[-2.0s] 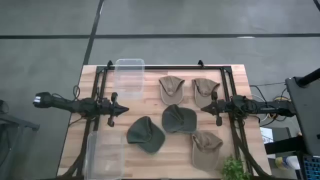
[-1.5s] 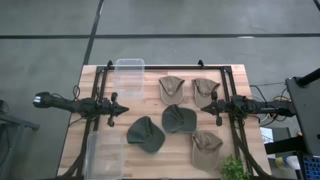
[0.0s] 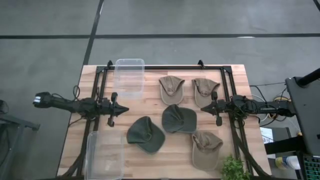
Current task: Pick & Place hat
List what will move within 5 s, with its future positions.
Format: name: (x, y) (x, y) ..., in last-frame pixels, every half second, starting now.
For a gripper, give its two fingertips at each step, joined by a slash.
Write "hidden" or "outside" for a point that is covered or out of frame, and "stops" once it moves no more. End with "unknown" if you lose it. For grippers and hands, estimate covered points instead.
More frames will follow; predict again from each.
dark green cap: (179, 120) (179, 120) (179, 120) (179, 120) (179, 120) (179, 120) (179, 120) (179, 120) (177, 112) (175, 99) (174, 81)
robot's right gripper: (201, 110)/(201, 110) (202, 107)/(202, 107) (203, 111)/(203, 110) (197, 111)/(196, 105) (185, 111)/(186, 104) (186, 106)/(187, 99) (186, 110)/(188, 104) (187, 112)/(188, 109) (188, 107)/(188, 107) (190, 94)/(190, 93) (194, 82)/(194, 81)

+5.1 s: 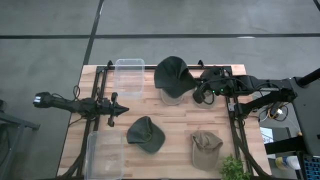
dark green cap: (174, 77) (155, 80) (143, 79) (140, 75) (133, 75) (133, 76) (133, 77) (133, 78) (132, 76) (133, 76) (130, 72)
robot's left gripper: (129, 111)/(129, 111) (129, 109)/(129, 109) (127, 104)/(127, 104) (128, 98)/(129, 99) (131, 92)/(132, 96) (133, 92)/(134, 96) (132, 90)/(133, 94) (131, 90)/(133, 93) (131, 90)/(132, 90) (130, 88)/(130, 88) (121, 81)/(121, 81)
robot's right gripper: (192, 80)/(192, 80) (174, 83)/(175, 83) (165, 83)/(165, 83) (162, 80)/(162, 80) (155, 80)/(155, 80) (155, 78)/(155, 78) (155, 80)/(155, 80) (153, 84)/(154, 83) (153, 84)/(153, 84) (156, 91)/(159, 85) (162, 97)/(166, 90)

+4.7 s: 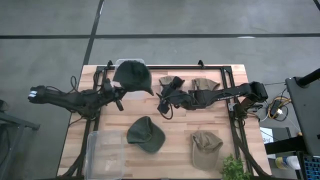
dark green cap: (134, 76) (127, 68) (127, 67) (131, 70) (133, 73) (134, 75) (135, 78) (135, 81) stops
robot's left gripper: (129, 87)/(129, 87) (118, 78)/(118, 78) (120, 76)/(120, 77) (121, 79)/(121, 79) (123, 80)/(124, 80) (124, 79)/(125, 80) (121, 80)/(122, 81) (122, 80)/(123, 81) (127, 75)/(128, 76) (133, 81)/(133, 82) (135, 84)/(136, 85)
robot's right gripper: (157, 93)/(161, 85) (163, 102)/(166, 95) (163, 111)/(166, 104) (163, 113)/(166, 106) (163, 113)/(166, 106) (164, 114)/(167, 106) (165, 114)/(167, 106) (165, 116)/(167, 108) (166, 128)/(167, 120) (164, 129)/(166, 122) (162, 128)/(164, 121)

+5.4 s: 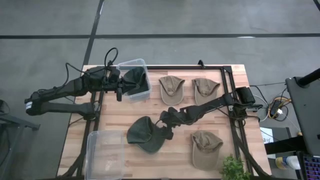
dark green cap: (146, 135) (146, 133) (146, 132) (146, 130) (159, 92) (163, 74) (164, 62) (163, 63) (162, 64) (161, 65) (151, 61)
robot's left gripper: (135, 84)/(136, 85) (135, 84)/(136, 85) (135, 84)/(136, 85) (135, 83)/(136, 85) (136, 82)/(137, 84) (142, 84)/(142, 85) (148, 81)/(149, 82) (151, 78)/(151, 80) (153, 77)/(154, 79) (154, 77)/(154, 77) (145, 73)/(145, 73)
robot's right gripper: (160, 129)/(162, 123) (160, 132)/(161, 126) (159, 134)/(160, 132) (161, 125)/(161, 125) (178, 96)/(178, 95) (182, 82)/(182, 82) (182, 75)/(182, 75) (180, 75)/(180, 74) (179, 76)/(179, 76) (178, 77)/(178, 77) (179, 83)/(182, 80)

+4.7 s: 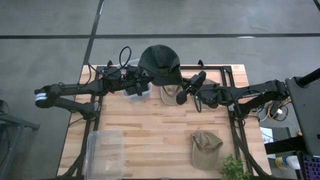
dark green cap: (161, 65) (145, 58) (133, 60) (134, 68) (134, 77) (135, 78) (136, 78) stops
robot's left gripper: (152, 76)/(152, 76) (137, 71)/(137, 71) (125, 71)/(125, 71) (124, 77)/(125, 77) (125, 85)/(126, 85) (127, 85)/(129, 85) (127, 84)/(130, 84) (126, 85)/(129, 85) (125, 85)/(128, 85) (131, 89)/(133, 91) (142, 94)/(143, 97)
robot's right gripper: (178, 79)/(178, 79) (180, 87)/(184, 82) (180, 93)/(184, 88) (180, 97)/(184, 92) (180, 97)/(184, 92) (180, 98)/(184, 92) (181, 98)/(184, 93) (181, 98)/(184, 93) (180, 99)/(184, 94) (181, 108)/(183, 103) (192, 123)/(194, 118)

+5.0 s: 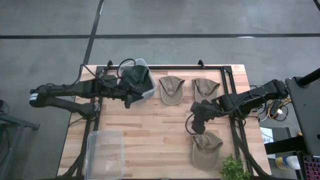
tan cap: (206, 150) (206, 150) (206, 150) (206, 150) (206, 150) (206, 150) (204, 150) (201, 150) (197, 150) (195, 140) (195, 115)
robot's left gripper: (142, 94)/(143, 97) (149, 97)/(151, 100) (151, 98)/(153, 101) (152, 98)/(153, 101) (152, 98)/(153, 101) (152, 98)/(153, 101) (152, 98)/(153, 101) (152, 98)/(153, 101) (152, 98)/(153, 101) (153, 99)/(154, 102) (154, 102)/(155, 106)
robot's right gripper: (192, 123)/(194, 118) (207, 132)/(210, 129) (217, 141)/(221, 138) (218, 148)/(222, 145) (218, 152)/(221, 150) (219, 155)/(223, 153) (218, 158)/(222, 156) (216, 157)/(218, 155) (213, 154)/(214, 154) (205, 143)/(205, 142) (200, 125)/(200, 125)

